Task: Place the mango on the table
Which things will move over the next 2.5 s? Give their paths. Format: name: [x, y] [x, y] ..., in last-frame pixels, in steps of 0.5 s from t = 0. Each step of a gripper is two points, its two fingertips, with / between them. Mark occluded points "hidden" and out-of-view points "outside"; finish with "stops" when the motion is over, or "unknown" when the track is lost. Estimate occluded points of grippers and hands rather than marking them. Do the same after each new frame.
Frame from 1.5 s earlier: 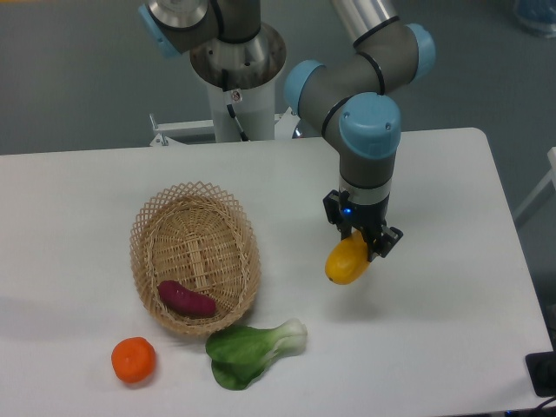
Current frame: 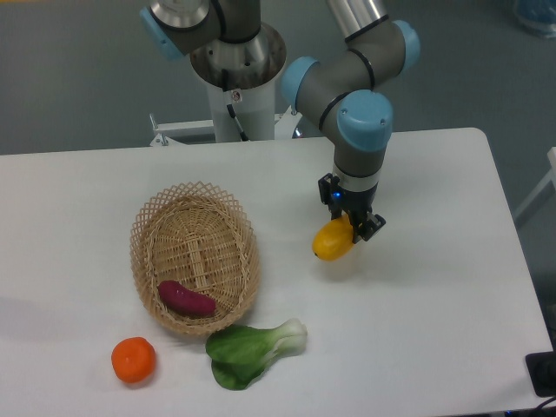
yellow mango: [334, 238] [342, 256] [345, 277] [347, 292] stops
robot gripper: [337, 221]/[356, 239] [341, 238]/[366, 257] [338, 257]/[371, 279] [337, 271]/[378, 296] [343, 266]/[389, 292] [347, 258]/[393, 290]

